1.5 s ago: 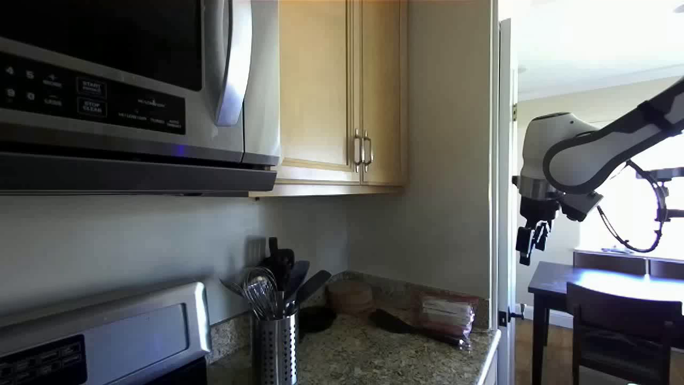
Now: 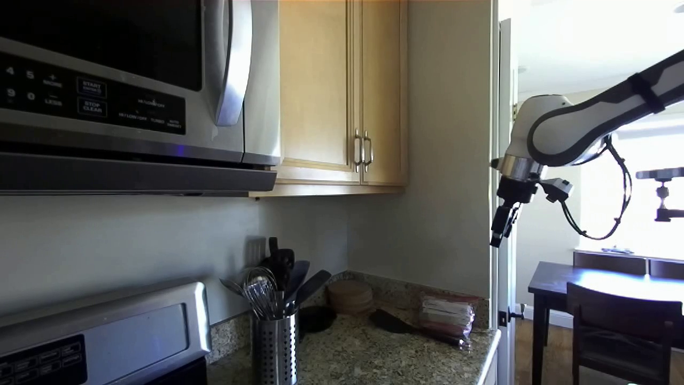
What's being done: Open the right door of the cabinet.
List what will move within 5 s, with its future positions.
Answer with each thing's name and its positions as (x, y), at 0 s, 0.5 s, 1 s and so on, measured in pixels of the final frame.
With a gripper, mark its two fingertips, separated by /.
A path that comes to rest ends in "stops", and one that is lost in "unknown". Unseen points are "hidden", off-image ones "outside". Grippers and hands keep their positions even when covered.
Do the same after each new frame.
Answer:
light wooden cabinet door: (382, 92) (382, 92) (382, 92) (382, 92) (382, 92) (382, 92) (382, 92) (382, 92) (383, 92) (388, 92) (404, 92)
gripper: (504, 236)/(495, 246) (473, 206)/(463, 210) (462, 197)/(452, 200) (458, 196)/(448, 198) (431, 178)/(419, 180) (403, 165)/(389, 166) (387, 160)/(372, 160) (376, 157)/(367, 157) (369, 158)/(366, 157) (376, 158)/(373, 157) (413, 156)/(410, 156)

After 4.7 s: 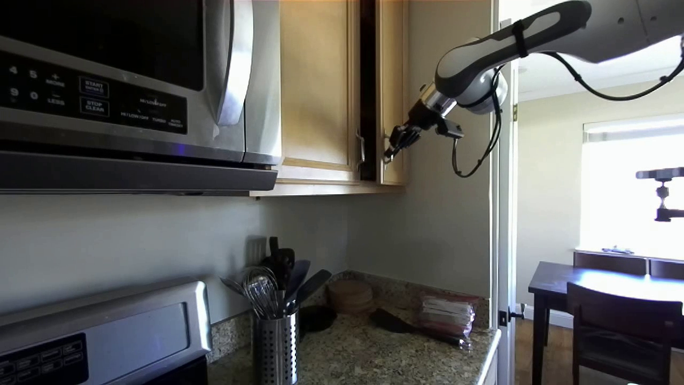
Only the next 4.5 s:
light wooden cabinet door: (390, 92) (420, 92) (439, 92) (446, 92) (448, 92) (447, 92) (448, 92) (450, 92) stops
gripper: (389, 157)/(387, 157) (440, 156)/(437, 156) (486, 164)/(479, 167) (509, 181)/(504, 187) (497, 185)/(496, 188) (468, 178)/(464, 183) (469, 168)/(461, 179) (484, 163)/(474, 177) (464, 181)/(456, 187) (469, 209)/(463, 214)

